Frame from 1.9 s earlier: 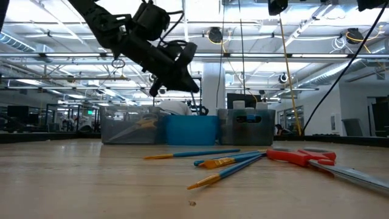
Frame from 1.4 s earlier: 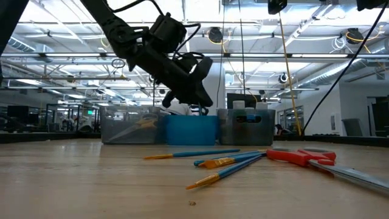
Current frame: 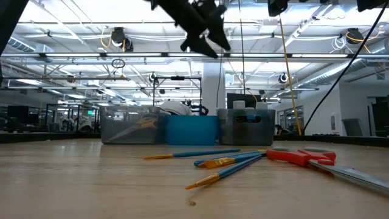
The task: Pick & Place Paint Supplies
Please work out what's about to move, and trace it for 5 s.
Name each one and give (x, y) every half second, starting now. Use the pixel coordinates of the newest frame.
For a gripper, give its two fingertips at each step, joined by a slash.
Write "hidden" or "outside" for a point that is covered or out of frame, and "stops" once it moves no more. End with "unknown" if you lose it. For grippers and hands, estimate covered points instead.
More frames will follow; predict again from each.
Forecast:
thin blue paintbrush: (192, 154) (192, 154) (192, 154) (192, 154) (192, 154) (192, 154) (191, 155) (186, 149) (186, 94) (190, 75) (187, 80)
teal paintbrush: (230, 157) (230, 157) (230, 157) (230, 157) (230, 157) (230, 156) (230, 153) (221, 153) (193, 151) (185, 150) (184, 150)
robot's left gripper: (216, 57)/(228, 50) (210, 56)/(221, 47) (196, 66)/(209, 50) (149, 126)/(153, 126) (166, 154)/(170, 160) (148, 173)/(149, 181) (148, 179)/(148, 179) (156, 157)/(156, 157) (170, 89)/(170, 89) (177, 73)/(177, 73) (176, 82)/(176, 82)

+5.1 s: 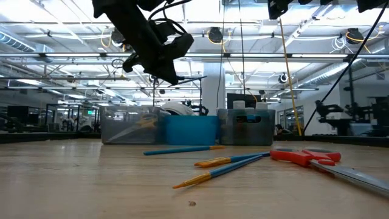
thin blue paintbrush: (187, 82) (189, 98) (190, 105) (190, 106) hidden hidden hidden hidden hidden hidden hidden
robot's left gripper: (177, 82)/(177, 82) (182, 99)/(182, 99) (181, 106)/(181, 106) (181, 106)/(181, 106) (180, 106)/(181, 106) (175, 105)/(184, 105) (192, 105)/(204, 101) (210, 93)/(221, 84) (208, 106)/(221, 101) (211, 142)/(224, 144) (207, 150)/(217, 151)
robot's right gripper: outside outside outside outside outside outside outside outside/(253, 4) stops

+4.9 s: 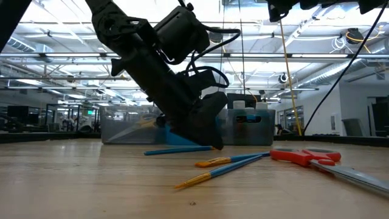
teal paintbrush: (184, 150) (177, 147) (175, 140) (173, 133) (184, 135) (202, 143) (210, 146) (210, 146) (207, 147) (204, 148) (211, 151)
robot's left gripper: (207, 148)/(220, 150) (210, 152)/(212, 152) (211, 152)/(211, 152) (209, 131)/(209, 131) (210, 88)/(210, 88) (209, 66)/(209, 66) (204, 128)/(213, 130) (200, 149)/(208, 151) (195, 158)/(195, 158) (201, 133)/(201, 133) (205, 119)/(206, 118)
robot's right gripper: outside/(252, 4) outside/(252, 3) outside/(252, 3) outside/(252, 4) outside/(252, 3) outside/(251, 3) outside/(251, 2) outside/(252, 3) outside/(252, 3) outside/(252, 3) (277, 38)/(267, 42)

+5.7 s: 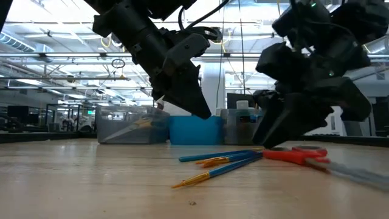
teal paintbrush: (220, 155) (205, 153) (199, 153) (195, 152) (191, 148) (190, 103) (194, 80) (196, 90) hidden hidden hidden
thin blue paintbrush: (228, 158) (219, 156) (221, 156) stops
robot's left gripper: (209, 115)/(211, 114) (209, 115)/(211, 114) (209, 115)/(211, 114) (209, 115)/(211, 114) (209, 115)/(211, 114) (217, 53)/(219, 51) (209, 25)/(211, 23) (209, 30)/(211, 28) (207, 32)/(209, 30) (207, 32)/(209, 30) (216, 68)/(225, 57)
robot's right gripper: (260, 160)/(251, 156) (249, 141)/(243, 140) (228, 146)/(225, 144) (241, 176)/(236, 173) (250, 184)/(249, 183) (233, 138)/(233, 138) (215, 93)/(215, 93) (204, 105)/(204, 105) (203, 105)/(206, 107) (195, 85)/(200, 88) (225, 17)/(225, 24)

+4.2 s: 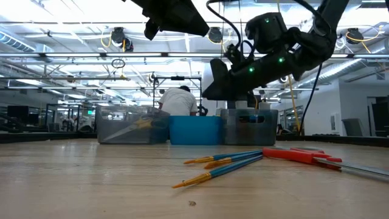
thin blue paintbrush: (223, 157) (223, 157) (223, 157) (221, 156) (221, 156) (231, 155) (222, 140) (204, 89) (196, 86) (194, 103) (192, 113)
flat-tipped blue paintbrush: (233, 159) (233, 159) (233, 159) (233, 159) (240, 159) (272, 158) (277, 158) stops
round-tipped blue paintbrush: (219, 172) (219, 172) (219, 172) (219, 172) (211, 173) (177, 178) (172, 176) stops
red-handled scissors: (321, 161) (321, 161) (321, 161) (321, 161) (328, 162) (361, 167) stops
robot's left gripper: (207, 32)/(209, 30) (207, 30)/(210, 27) (217, 121)/(227, 114) (187, 166)/(194, 175) (180, 176)/(183, 181) (180, 180)/(180, 180) (184, 147)/(184, 147) (187, 82)/(187, 82) (183, 88)/(183, 88) (185, 103)/(185, 103) (184, 111)/(187, 110)
robot's right gripper: (201, 104)/(205, 106) (201, 61)/(204, 64) outside/(235, 7) outside/(237, 5) outside/(237, 5) outside/(237, 6) outside/(237, 5) outside outside stops

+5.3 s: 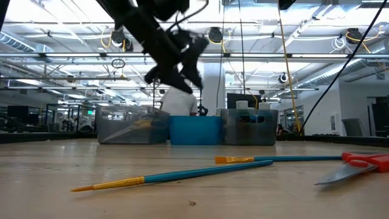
flat-tipped blue paintbrush: (278, 159) (278, 159) (278, 159) (278, 159) (277, 158) (277, 158) (277, 157) (274, 154) (249, 152) (224, 151) (224, 151)
robot's left gripper: (192, 92)/(202, 89) (212, 55)/(219, 33) (215, 112)/(225, 106) (228, 152)/(239, 154) (213, 156)/(220, 163) (226, 153)/(230, 155) (222, 172)/(226, 176) (222, 175)/(223, 175) (213, 145)/(213, 145) (206, 112)/(206, 112) (198, 156)/(205, 158)

